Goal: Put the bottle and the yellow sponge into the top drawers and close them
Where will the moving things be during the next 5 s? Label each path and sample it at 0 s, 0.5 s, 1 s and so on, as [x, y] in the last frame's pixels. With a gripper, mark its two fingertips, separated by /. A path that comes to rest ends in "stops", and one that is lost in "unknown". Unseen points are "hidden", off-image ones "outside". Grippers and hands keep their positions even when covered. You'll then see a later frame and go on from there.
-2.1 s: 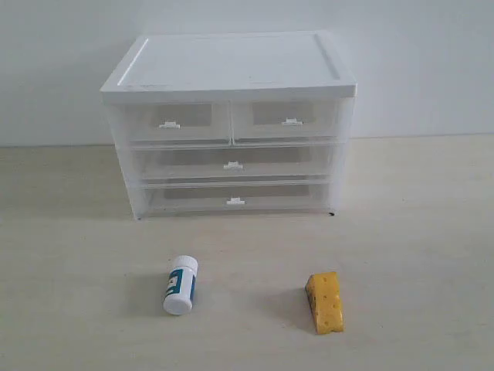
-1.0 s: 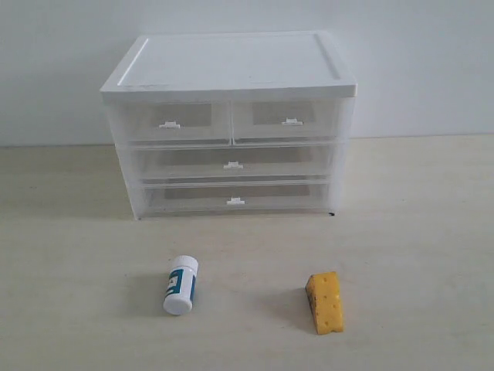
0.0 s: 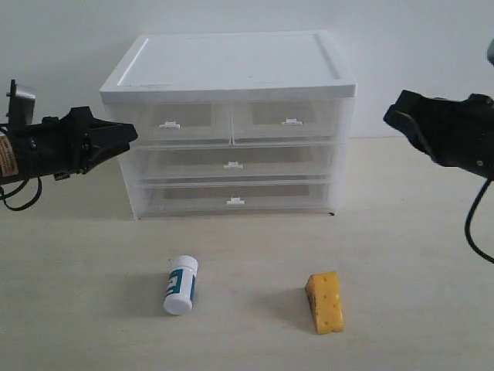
robot's left gripper: [131, 143]/[138, 131] [148, 131]/[151, 118] [149, 128]/[151, 116] [149, 128]/[151, 115] [149, 127]/[151, 114] [149, 127]/[151, 114] [150, 133]/[152, 120] stops
robot's right gripper: [390, 112]/[390, 112] [323, 108]/[336, 126] [291, 112]/[301, 136] [279, 114]/[287, 140] [282, 123]/[283, 126] [275, 148]/[276, 149] [276, 152]/[277, 153] [281, 133]/[298, 157] [265, 121]/[281, 147] [266, 125]/[281, 150] [274, 137]/[276, 140]

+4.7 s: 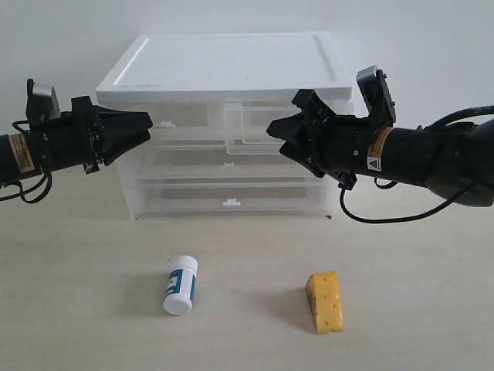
small clear drawer: [283, 127] [283, 127] [283, 127] [283, 127] [283, 127] [282, 127] [281, 129] [279, 138] [283, 151] stops
robot's right gripper: [269, 128]/[280, 146] [269, 147]/[270, 147] [266, 143]/[267, 143] [286, 135]/[305, 148] [279, 137]/[291, 150] [278, 125]/[288, 137] [277, 146]/[280, 149] [276, 169]/[279, 171] [275, 180]/[289, 187] [246, 216]/[274, 230] [179, 315]/[226, 299]

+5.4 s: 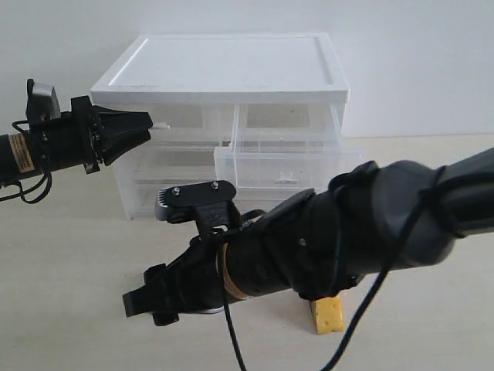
white bottle with blue label: hidden [181, 285] [161, 292] [151, 291] [235, 192] [309, 110] [289, 141] [280, 151] [279, 150] [286, 146] [291, 140]
small clear drawer: [285, 151] [285, 151] [285, 151] [285, 151] [285, 151] [285, 151] [285, 151] [285, 151] [285, 151] [288, 148] [291, 142]
robot's right gripper: [140, 302]/[189, 285] [148, 293]/[193, 279] [134, 311]/[160, 299] outside/[167, 352] [255, 106]/[289, 94] [277, 125]/[301, 107] [263, 130]/[296, 107] [253, 110]/[275, 101] [281, 188]/[281, 187] [291, 173]/[291, 172] [297, 159]/[298, 158]

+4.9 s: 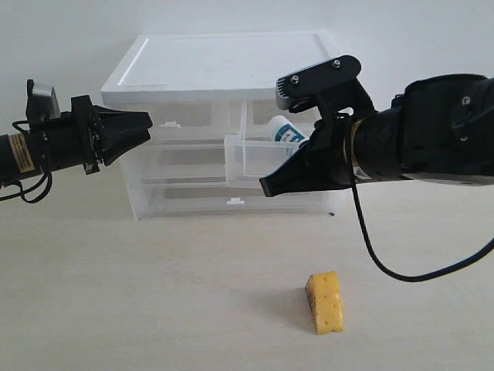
white bottle with blue label: [294, 141] [286, 138] [286, 139] [286, 141] [287, 135] [289, 128] [287, 116] stops
small clear drawer: [293, 144] [288, 140] [289, 141] [292, 144] [293, 137] [293, 130] [288, 123] stops
robot's left gripper: [150, 132]/[152, 118] [150, 132]/[152, 118] [150, 132]/[152, 118] [150, 132]/[152, 118] [151, 132]/[152, 118] [151, 132]/[152, 119] [151, 132]/[152, 119] [151, 132]/[152, 119] [170, 129]/[173, 117] [180, 136]/[185, 122] [177, 130]/[180, 117]
robot's right gripper: [299, 160]/[299, 160] [287, 149]/[287, 149] [289, 155]/[289, 155] [328, 172]/[328, 172] [345, 159]/[345, 159] [314, 133]/[314, 133] [314, 134]/[314, 134] [296, 135]/[296, 135] [295, 134]/[295, 134] stops

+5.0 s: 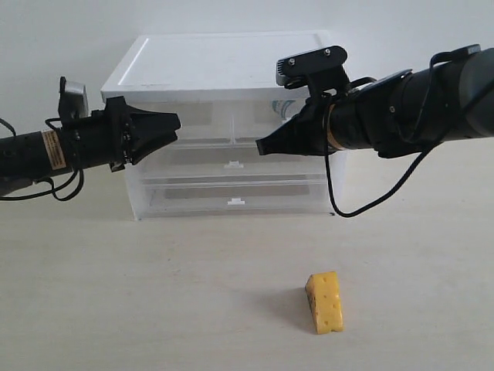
small clear drawer: [174, 124] [174, 124] [174, 124] [174, 124] [175, 124] [177, 124] [171, 135] [168, 143] stops
robot's left gripper: [177, 130]/[180, 117] [177, 130]/[178, 127] [176, 153]/[176, 151] [166, 142]/[173, 115] [174, 131]/[175, 127] [177, 132]/[178, 129] [171, 158]/[172, 156] [168, 171]/[169, 169] [172, 196]/[179, 170] [204, 278]/[221, 268] [259, 297]/[296, 303]

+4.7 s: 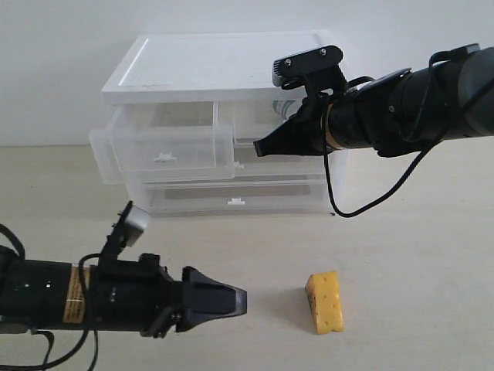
yellow sponge wedge: [325, 302] [325, 302] [325, 302] [318, 295] [308, 291] [240, 244] [115, 95] [128, 85] [149, 111] [151, 130] [147, 146]
robot's left gripper: [223, 306]/[247, 302] [280, 291]/[325, 302] [302, 291]/[352, 303] [320, 298]/[370, 309] [300, 290]/[327, 301] [225, 234]/[256, 254] [56, 54]/[94, 63] [123, 91]/[149, 94] [145, 102]/[169, 105] [139, 95]/[175, 99] [134, 130]/[138, 130]

